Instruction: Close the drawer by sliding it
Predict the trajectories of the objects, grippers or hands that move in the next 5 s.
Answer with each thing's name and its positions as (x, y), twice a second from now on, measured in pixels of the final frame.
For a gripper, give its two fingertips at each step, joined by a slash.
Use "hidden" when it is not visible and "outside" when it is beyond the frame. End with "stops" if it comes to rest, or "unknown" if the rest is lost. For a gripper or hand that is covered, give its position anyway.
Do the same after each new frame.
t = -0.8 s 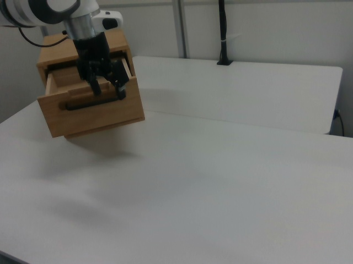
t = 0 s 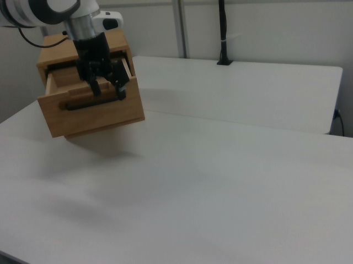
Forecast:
wooden drawer with black handle: (90, 97) (90, 97) (90, 97) (90, 96) (90, 90) (89, 84) (89, 80) (89, 76) stops
gripper: (123, 99)/(100, 95) (124, 100)/(99, 99) (119, 112)/(100, 112) (101, 106)/(101, 106) (102, 105)/(102, 105) (107, 91)/(107, 91) (100, 81)/(100, 81) (91, 68)/(91, 68) (92, 70)/(92, 70) (91, 69)/(91, 69) (94, 62)/(94, 61)

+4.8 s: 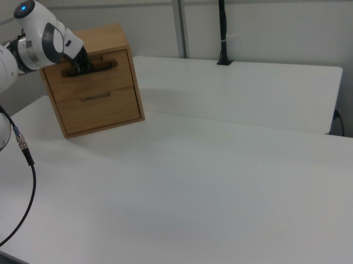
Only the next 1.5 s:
gripper: (92, 67)/(92, 67) (99, 61)/(97, 52) (88, 67)/(85, 49) (77, 86)/(67, 73)

